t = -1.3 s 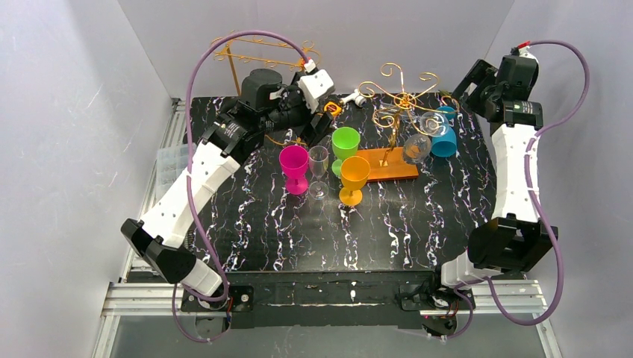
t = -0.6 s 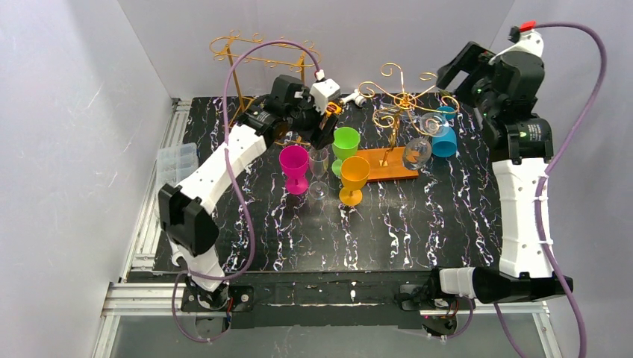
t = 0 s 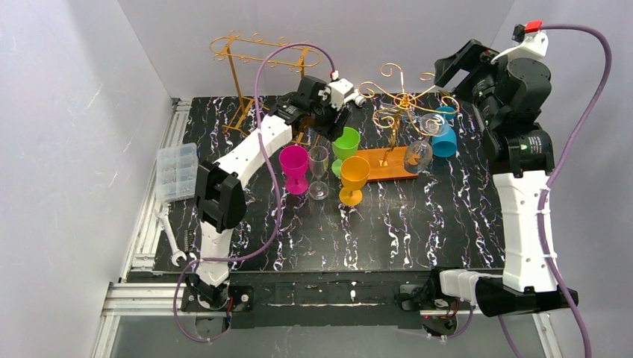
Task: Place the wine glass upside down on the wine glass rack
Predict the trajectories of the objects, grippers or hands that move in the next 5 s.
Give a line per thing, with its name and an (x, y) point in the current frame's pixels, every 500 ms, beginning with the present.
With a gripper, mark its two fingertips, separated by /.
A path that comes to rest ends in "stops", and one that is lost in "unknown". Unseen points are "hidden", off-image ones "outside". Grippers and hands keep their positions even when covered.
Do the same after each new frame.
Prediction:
green plastic goblet: (344, 149) (342, 152) (332, 145) (280, 110) (250, 158) (240, 190) (237, 186) stops
orange plastic goblet: (354, 179) (354, 179) (354, 179) (354, 179) (354, 179) (354, 179) (355, 180) (345, 186) (310, 202) (281, 216) (278, 215)
robot's left gripper: (329, 124)/(341, 133) (332, 134)/(337, 138) (332, 128)/(332, 128) (282, 79)/(282, 79) (233, 167)/(233, 167) (230, 169)/(233, 171) (223, 162)/(230, 166) (212, 128)/(230, 134) (209, 120)/(230, 127) (205, 119)/(231, 126) (204, 117)/(231, 124)
robot's right gripper: (440, 60)/(471, 74) (436, 64)/(467, 77) (432, 64)/(462, 75) (325, 131)/(357, 121) (331, 179)/(360, 165) (334, 180)/(357, 168) (339, 185)/(355, 176) (339, 187)/(340, 187) (279, 219)/(279, 219) (259, 227)/(275, 210) (279, 163)/(310, 142)

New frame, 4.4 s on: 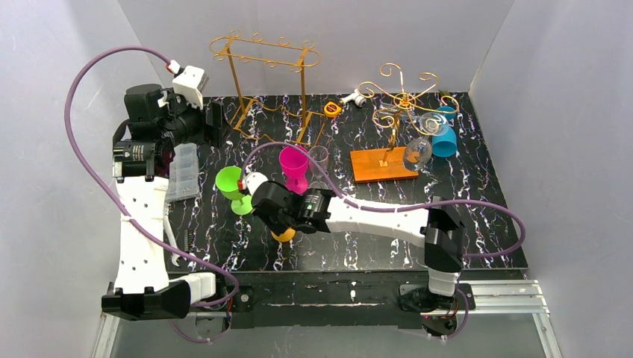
blue plastic goblet: (444, 135) (444, 135) (444, 135) (444, 135) (444, 135) (444, 135) (444, 135) (444, 135) (446, 134) (457, 131) (473, 130)
robot's left gripper: (207, 120)/(231, 128) (205, 119)/(232, 126) (204, 114)/(232, 122) (209, 114)/(235, 121) (218, 115)/(241, 122) (224, 115)/(245, 123) (225, 118)/(246, 125) (226, 119)/(246, 125) (226, 121)/(247, 127) (227, 121)/(248, 127) (233, 121)/(252, 128)
robot's right gripper: (270, 222)/(271, 222) (262, 218)/(285, 195) (387, 75)/(429, 78) (476, 81)/(507, 98) (463, 131)/(487, 150) (447, 156)/(466, 174) (441, 140)/(449, 161) (443, 139)/(445, 158) (448, 134)/(447, 140) (466, 131)/(467, 132) (492, 116)/(492, 117)

